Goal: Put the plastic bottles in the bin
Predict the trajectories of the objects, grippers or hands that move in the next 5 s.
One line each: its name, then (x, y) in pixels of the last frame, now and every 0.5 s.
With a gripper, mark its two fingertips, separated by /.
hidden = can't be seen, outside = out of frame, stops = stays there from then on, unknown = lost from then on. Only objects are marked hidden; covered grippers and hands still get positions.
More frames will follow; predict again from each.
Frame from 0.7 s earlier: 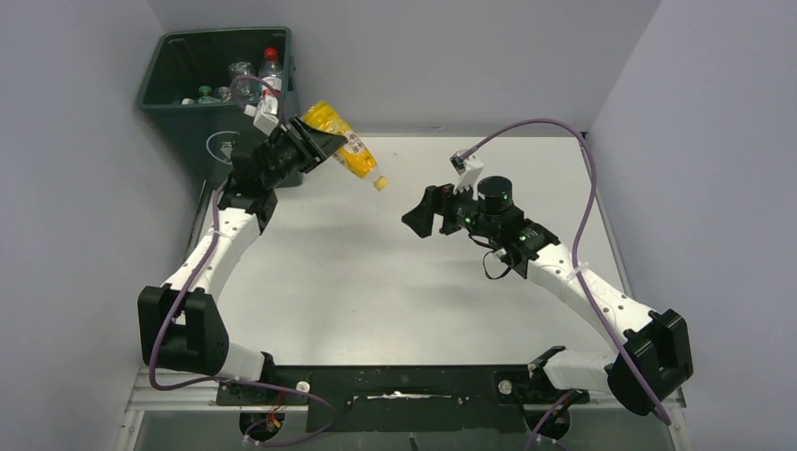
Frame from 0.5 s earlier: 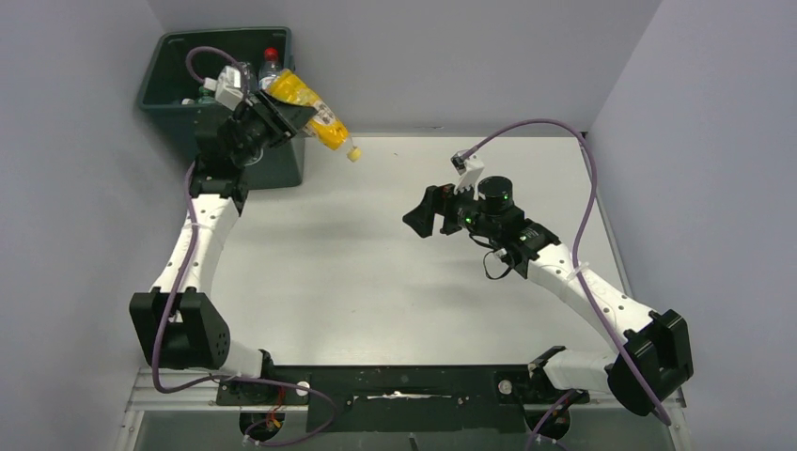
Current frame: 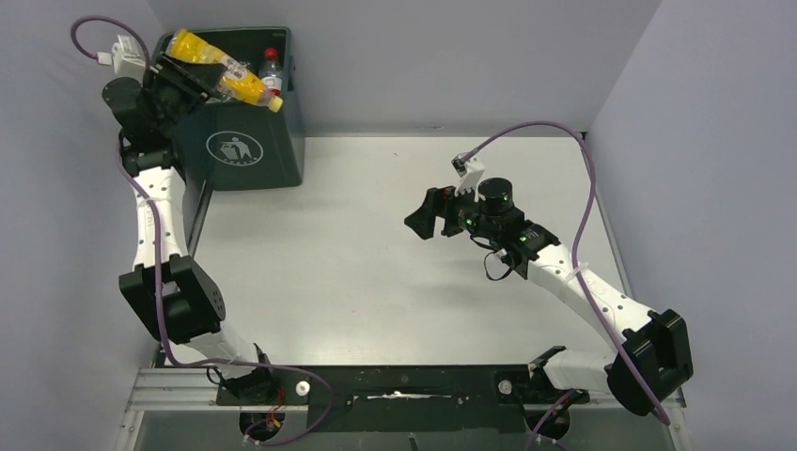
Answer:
yellow plastic bottle: (222, 70) (223, 48) (223, 69) (221, 92) (213, 84) stops
robot's left gripper: (213, 75)/(222, 65) (196, 33)/(208, 24) (194, 52)/(221, 35) (175, 55)/(206, 36) (207, 110)/(235, 93) (293, 162)/(322, 156) (301, 218)/(331, 214) (258, 224)/(287, 215) (236, 216)/(266, 205) stops
robot's right gripper: (406, 220)/(434, 211) (408, 224)/(436, 216) (410, 226)/(438, 218) (422, 224)/(450, 219) (444, 214)/(476, 211) (505, 192)/(545, 197) (544, 233)/(579, 249) (546, 235)/(581, 250) (550, 227)/(584, 241) (534, 242)/(571, 250) (535, 231)/(572, 239)

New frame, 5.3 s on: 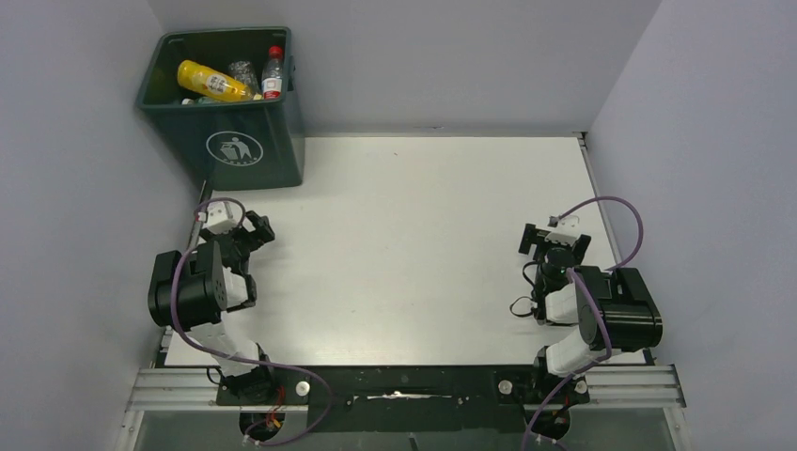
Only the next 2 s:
robot's left gripper: (235, 226)/(265, 215) (230, 216)/(262, 206) (239, 226)/(273, 219) (242, 243)/(276, 235) (260, 236)/(294, 236)

